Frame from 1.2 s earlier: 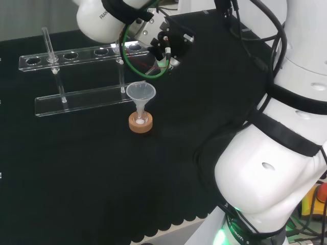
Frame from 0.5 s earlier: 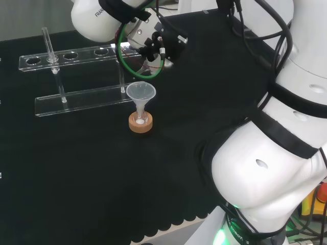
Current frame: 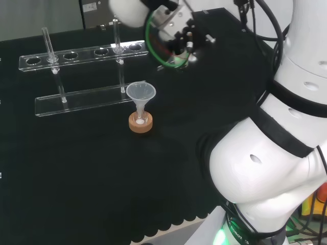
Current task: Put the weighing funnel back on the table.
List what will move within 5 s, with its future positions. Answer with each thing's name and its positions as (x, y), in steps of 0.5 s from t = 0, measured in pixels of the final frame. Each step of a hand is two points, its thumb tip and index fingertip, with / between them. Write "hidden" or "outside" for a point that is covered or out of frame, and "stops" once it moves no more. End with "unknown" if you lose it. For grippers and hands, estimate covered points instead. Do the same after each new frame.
clear glass weighing funnel: (169, 64) (163, 63) (146, 70) (161, 72) (189, 70) (191, 74) (188, 79) (186, 84) (184, 88) (182, 91) (180, 94)
white and black robot hand: (177, 66)/(174, 57) (173, 67)/(169, 57) (156, 73)/(152, 64) (171, 76)/(167, 66) (198, 74)/(195, 65) (199, 79)/(196, 69) (196, 84)/(194, 74) (194, 89)/(192, 80) (192, 94)/(189, 84) (190, 97)/(188, 88) (188, 101)/(186, 91)

